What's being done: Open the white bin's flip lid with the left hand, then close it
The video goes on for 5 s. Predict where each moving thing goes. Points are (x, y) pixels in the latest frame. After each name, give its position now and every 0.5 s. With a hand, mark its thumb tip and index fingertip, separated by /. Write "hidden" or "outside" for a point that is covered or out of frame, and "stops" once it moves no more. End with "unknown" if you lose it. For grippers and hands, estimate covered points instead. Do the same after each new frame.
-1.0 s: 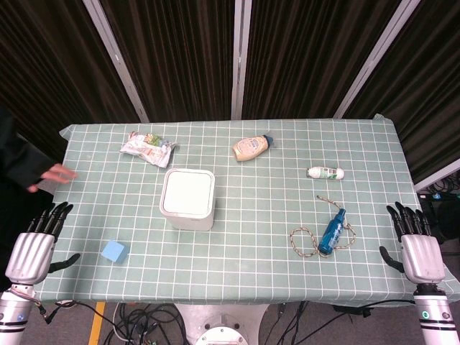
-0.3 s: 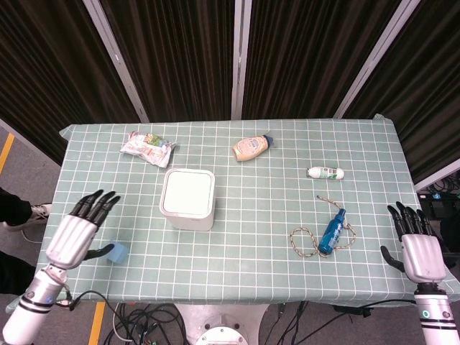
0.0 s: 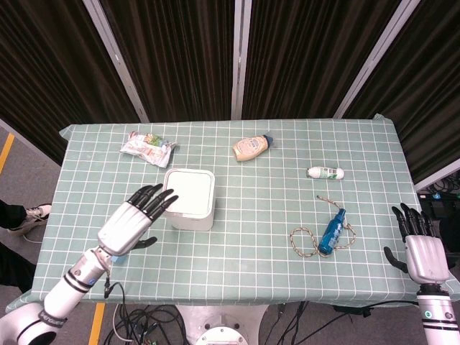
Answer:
light blue cube: (115, 252) (115, 252) (115, 252) (115, 252) (115, 252) (117, 253) (117, 253) (113, 253) (111, 224) (169, 204) (186, 201)
left robot hand: (157, 239)/(178, 196) (172, 241)/(198, 202) (172, 244)/(198, 205) (132, 234)/(144, 187) (111, 263)/(120, 218) (121, 267)/(132, 232) (122, 263)/(131, 240) (121, 257)/(124, 245) (120, 227)/(124, 215) (176, 211)/(185, 194) (188, 210)/(206, 176)
right robot hand: (385, 247)/(392, 207) (388, 248)/(396, 208) (385, 247)/(392, 208) (382, 247)/(389, 206) (380, 244)/(386, 204) (379, 243)/(385, 202) (380, 242)/(386, 202) (379, 242)/(385, 202) (381, 242)/(387, 202) (383, 243)/(389, 204) (383, 244)/(390, 204)

